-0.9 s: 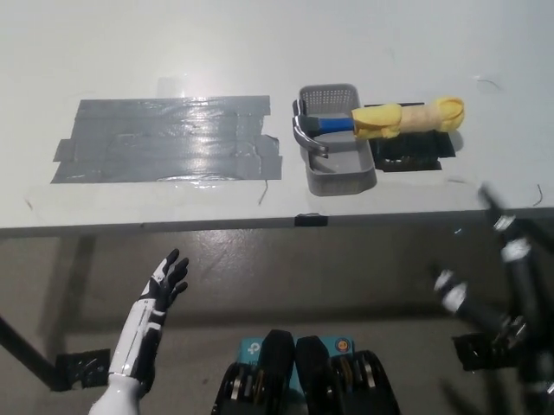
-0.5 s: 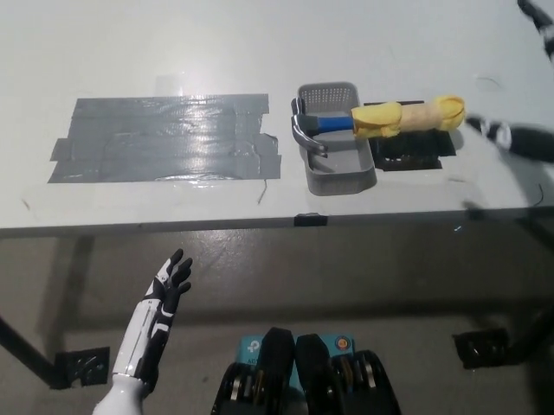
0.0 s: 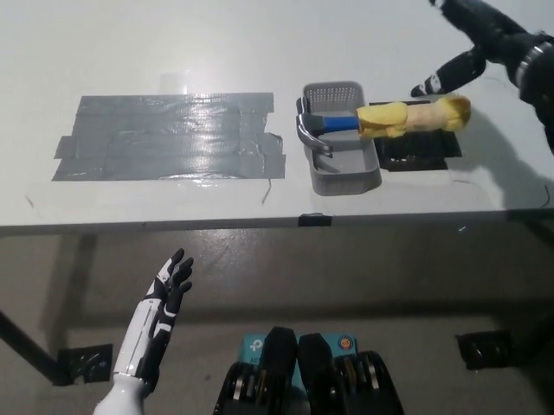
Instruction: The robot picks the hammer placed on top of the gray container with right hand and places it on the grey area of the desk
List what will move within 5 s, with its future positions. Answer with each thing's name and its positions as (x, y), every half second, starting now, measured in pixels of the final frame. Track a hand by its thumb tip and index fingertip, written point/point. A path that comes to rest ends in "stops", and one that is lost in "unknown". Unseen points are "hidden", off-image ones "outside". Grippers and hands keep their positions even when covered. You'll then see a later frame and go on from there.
claw hammer with yellow-wrapped handle: (384, 121) (384, 121) (382, 121) (382, 121) (382, 121) (382, 121) (382, 121) (382, 121) (381, 114) (377, 92) (369, 65)
left robot hand: (178, 289)/(183, 249) (177, 282)/(183, 243) (197, 283)/(182, 240) (200, 281)/(180, 237) (194, 278)/(178, 234) (190, 276)/(177, 233) (187, 275)/(177, 232) (184, 275)/(176, 232) (183, 274)/(176, 230) stops
right robot hand: (412, 93)/(413, 0) (406, 131)/(378, 57) (398, 152)/(369, 84) (389, 153)/(362, 85) (385, 154)/(360, 87) (387, 157)/(363, 90) (391, 159)/(367, 92) (395, 157)/(374, 95) (399, 139)/(391, 98) (391, 120)/(382, 79) (374, 101)/(380, 54)

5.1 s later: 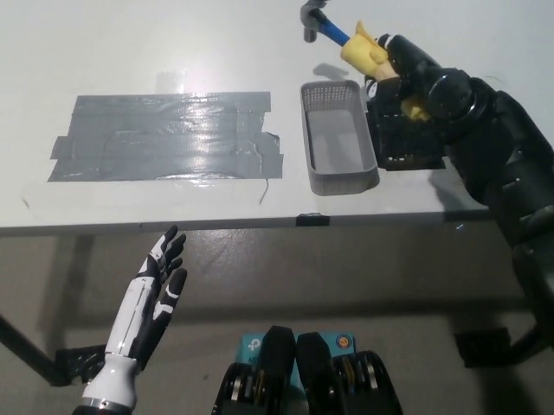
claw hammer with yellow-wrapped handle: (367, 60) (313, 73) (210, 94) (199, 122) (212, 136) (244, 138) (249, 141) stops
left robot hand: (183, 269)/(176, 226) (182, 267)/(176, 225) (193, 268)/(179, 222) (202, 265)/(187, 217) (210, 257)/(197, 208) (217, 260)/(203, 210) (218, 260)/(203, 212) (214, 259)/(203, 215) (202, 256)/(204, 222) (188, 257)/(192, 223) (160, 263)/(168, 229)
right robot hand: (370, 98)/(379, 48) (316, 114)/(323, 62) (222, 134)/(218, 80) (213, 160)/(210, 108) (222, 172)/(217, 121) (245, 157)/(234, 104) (243, 139)/(235, 56) (239, 41)/(264, 0) (357, 139)/(379, 29) (393, 233)/(441, 145) (413, 257)/(458, 192)

